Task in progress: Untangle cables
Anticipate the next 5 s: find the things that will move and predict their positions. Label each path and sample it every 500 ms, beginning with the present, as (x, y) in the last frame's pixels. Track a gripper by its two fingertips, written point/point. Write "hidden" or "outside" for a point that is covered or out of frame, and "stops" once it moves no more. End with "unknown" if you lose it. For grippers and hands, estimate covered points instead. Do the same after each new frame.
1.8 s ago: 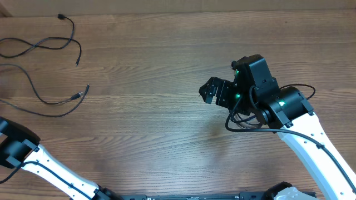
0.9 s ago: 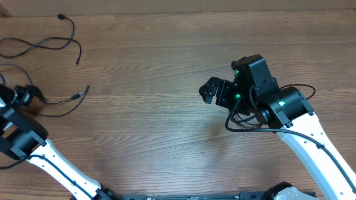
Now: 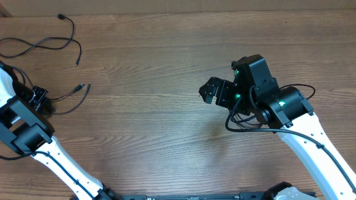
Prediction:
black cable with black plugs: (38, 93) (38, 89) (38, 85) stops
robot's left gripper: (51, 114)/(54, 111) (47, 106)/(47, 105) (44, 90)/(45, 88) (30, 81)/(34, 69) (15, 58)/(25, 38) (85, 79)/(113, 65) (120, 97)/(149, 90) (120, 98)/(149, 91) (127, 93)/(155, 86) (159, 87)/(186, 89) (161, 86)/(189, 87)

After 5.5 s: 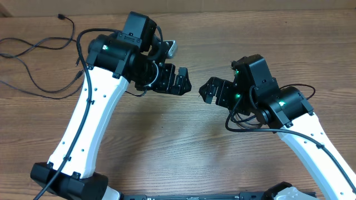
robot's left gripper: (163, 85)/(190, 87) (165, 90)/(192, 90) (167, 92)/(194, 93) (167, 92)/(194, 93) (167, 92)/(194, 93) (167, 92)/(194, 93) (167, 92)/(194, 93) (167, 92)/(194, 93) (167, 92)/(194, 93) (169, 93)/(195, 94) (177, 89)/(204, 92)

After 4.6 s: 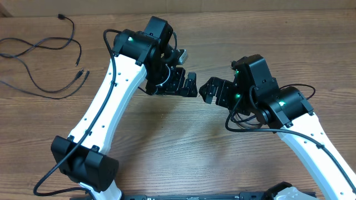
robot's left gripper: (169, 92)/(196, 94) (179, 90)/(206, 93) (175, 92)/(199, 92) (156, 87)/(180, 83) (147, 84)/(172, 80) (145, 84)/(170, 80) (145, 82)/(170, 79) (150, 87)/(172, 82) (152, 86)/(175, 82) (152, 87)/(176, 82) (154, 87)/(174, 83)
robot's right gripper: (202, 91)/(228, 100) (209, 87)/(235, 97) (204, 90)/(230, 99) (203, 91)/(229, 99) (203, 91)/(229, 99) (203, 91)/(229, 99) (203, 91)/(229, 99) (200, 90)/(225, 97) (275, 85)/(300, 105) (305, 95)/(325, 120) (284, 100)/(284, 100)

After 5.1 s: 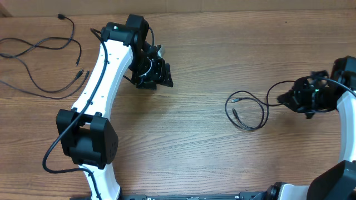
black cable with silver plugs: (257, 107) (222, 104) (188, 101) (187, 106) (189, 108) stops
robot's left gripper: (157, 87)/(172, 85) (160, 77)/(160, 77) (136, 76)/(153, 68) (169, 82)/(187, 83) (198, 104)/(219, 108) (205, 110)/(226, 118) (209, 112)/(223, 118) (216, 115)/(216, 115) (221, 102)/(221, 102) (213, 105)/(229, 111) (218, 112)/(224, 114)
robot's right gripper: (276, 99)/(276, 99) (218, 72)/(218, 72) (181, 78)/(205, 86) (237, 68)/(258, 88) (284, 65)/(299, 91) (287, 66)/(302, 92) stops

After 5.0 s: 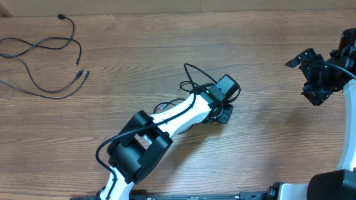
black cable with silver plugs: (189, 108) (190, 111) (190, 113) (184, 113) (169, 110) (157, 113) (125, 118) (107, 122) (100, 124) (93, 126) (90, 127)
robot's left gripper: (218, 112)/(224, 114) (217, 117)/(217, 117) (231, 95)/(231, 95) (213, 76)/(213, 76) (169, 57)/(169, 57) (144, 66)/(144, 65) (103, 76)/(103, 76) (86, 87)/(86, 87) (46, 99)/(46, 99) (42, 104)/(42, 103) (41, 100)/(42, 100)

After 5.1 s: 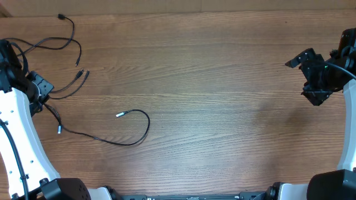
black cable with silver plugs: (90, 127) (88, 127) (84, 136) (83, 143) stops
robot's left gripper: (40, 101)/(40, 100) (31, 110)/(46, 93) (31, 107)/(45, 90) (27, 104)/(41, 86) (39, 101)/(55, 83) (43, 105)/(61, 89) (48, 111)/(66, 95) (52, 111)/(71, 95) (49, 107)/(70, 89) (54, 112)/(73, 96) (31, 123)/(49, 98)

